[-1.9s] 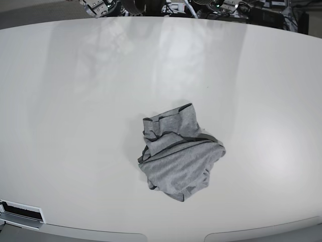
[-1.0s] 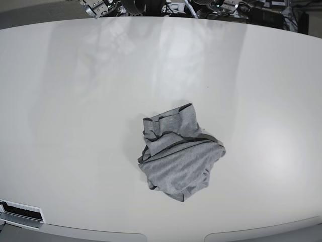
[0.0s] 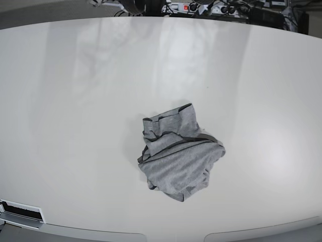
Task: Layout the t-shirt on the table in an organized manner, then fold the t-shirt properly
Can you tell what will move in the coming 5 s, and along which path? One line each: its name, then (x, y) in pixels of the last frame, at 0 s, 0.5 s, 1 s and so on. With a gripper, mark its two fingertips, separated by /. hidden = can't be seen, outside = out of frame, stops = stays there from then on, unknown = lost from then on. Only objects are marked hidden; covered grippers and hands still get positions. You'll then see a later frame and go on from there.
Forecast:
grey t-shirt: (179, 154) (179, 154) (179, 154) (179, 154) (179, 154) (170, 154) (150, 153) (122, 144) (177, 81) (169, 131) (166, 129)
robot's left gripper: outside outside (237, 13)/(237, 13) (249, 86)/(249, 86) (248, 89)/(248, 89) (248, 97)/(248, 97) stops
robot's right gripper: outside outside outside (123, 76)/(123, 77) (152, 127)/(138, 135) (154, 136)/(143, 141) (145, 174)/(143, 175) (80, 207)/(77, 208) (216, 137)/(215, 140) (102, 206)/(99, 206) (75, 171)/(53, 173)

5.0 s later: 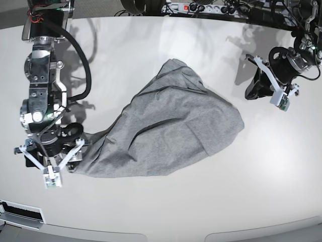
grey t-shirt: (166, 129) (166, 129) (166, 129) (162, 133) (155, 140) (148, 147) (141, 141) (135, 134) (133, 134) (135, 134) (145, 133)
robot's left gripper: (250, 96)/(250, 96) (250, 97)/(249, 97) (250, 97)/(249, 97) (250, 98)/(249, 98) (250, 98)/(249, 97) (250, 98)/(249, 97) (249, 98)/(249, 97) (253, 100)/(246, 96) (254, 102)/(246, 98) (254, 104)/(246, 100) (256, 118)/(248, 113)
robot's right gripper: (75, 171)/(53, 173) (167, 124)/(153, 144) (193, 74)/(176, 91) (195, 78)/(183, 88) (211, 164)/(208, 167) (130, 200)/(127, 201) (118, 178)/(99, 182) (168, 130)/(144, 149) (194, 117)/(179, 130) (183, 134)/(182, 135) (246, 164)/(245, 165)

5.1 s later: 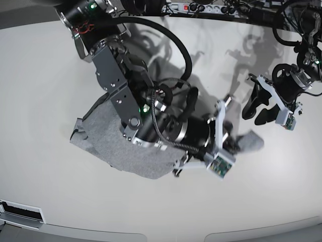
grey t-shirt: (147, 133) (145, 134) (140, 136) (145, 138) (151, 139) (147, 131) (149, 125) (154, 127) (161, 137) (171, 142) (158, 140)
robot's left gripper: (258, 123)/(246, 117) (267, 132)/(251, 124) (267, 131)/(251, 123) (267, 131)/(251, 123) (267, 131)/(251, 123) (267, 131)/(251, 123) (266, 131)/(250, 123) (266, 132)/(250, 123) (265, 130)/(249, 122) (264, 128)/(248, 121) (264, 131)/(248, 124)
robot's right gripper: (242, 148)/(241, 150) (207, 147)/(206, 148) (143, 195)/(142, 196) (184, 190)/(182, 191) (204, 189)/(203, 191) (169, 138)/(168, 139) (164, 68)/(156, 79) (114, 111)/(114, 112) (135, 155)/(134, 155) (219, 159)/(218, 160) (191, 129)/(190, 130)

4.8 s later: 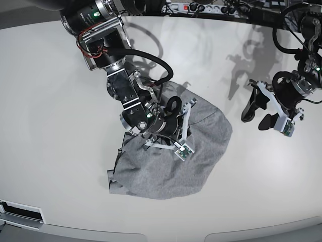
grey t-shirt: (169, 144) (143, 135) (118, 126) (118, 126) (118, 126) (129, 117) (118, 115) (114, 116) (109, 117) (118, 107) (126, 101)
robot's left gripper: (264, 129)/(248, 121) (265, 133)/(249, 125) (265, 133)/(249, 125) (264, 132)/(249, 124) (264, 131)/(249, 123) (265, 131)/(249, 123) (264, 131)/(248, 123) (264, 128)/(248, 121) (264, 128)/(248, 121) (264, 131)/(248, 123) (250, 106)/(235, 101)
robot's right gripper: (193, 134)/(192, 134) (178, 107)/(177, 108) (54, 96)/(53, 97) (106, 162)/(105, 162) (157, 136)/(156, 136) (166, 93)/(166, 94) (90, 133)/(89, 134) (182, 108)/(181, 109) (154, 122)/(154, 122) (191, 73)/(191, 73) (206, 101)/(206, 102)

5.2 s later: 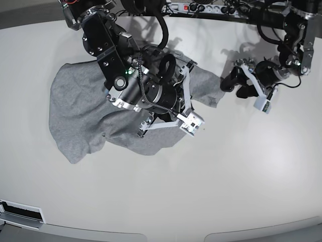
grey t-shirt: (126, 101) (126, 101) (147, 108) (188, 112) (194, 107) (194, 107) (206, 141) (219, 177) (235, 196) (232, 172) (209, 148)
robot's left gripper: (240, 98)/(226, 92) (208, 100)/(207, 100) (267, 142)/(266, 142) outside outside outside outside outside outside outside outside
robot's right gripper: (196, 110)/(195, 111) (190, 115)/(189, 116) (175, 122)/(174, 123) (154, 111)/(153, 111) (108, 111)/(93, 113) (108, 93)/(95, 90) (112, 153)/(112, 153) (86, 232)/(85, 233) outside outside (107, 209)/(105, 210)

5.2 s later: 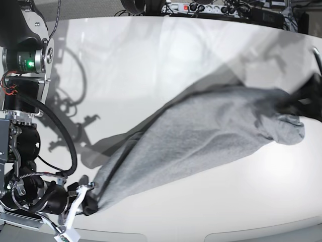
grey t-shirt: (196, 139) (176, 125) (156, 112) (152, 109) stops
robot's left gripper: (274, 109)/(274, 107) (186, 68)/(186, 66) (169, 69)/(161, 38) (264, 133)/(245, 119) (296, 140)/(282, 137) (284, 126)/(274, 131) (267, 119)/(259, 123) (269, 131)/(269, 131) (277, 153)/(276, 153) (277, 154)/(277, 154) (277, 156)/(277, 156)
robot's right gripper: (100, 210)/(99, 211) (71, 213)/(70, 214) (69, 219)/(49, 220) (114, 182)/(98, 190) (139, 127)/(128, 136) (140, 127)/(128, 137) (139, 125)/(127, 135) (141, 141)/(134, 148) (143, 68)/(130, 85) (149, 38)/(132, 53) (166, 32)/(149, 47)

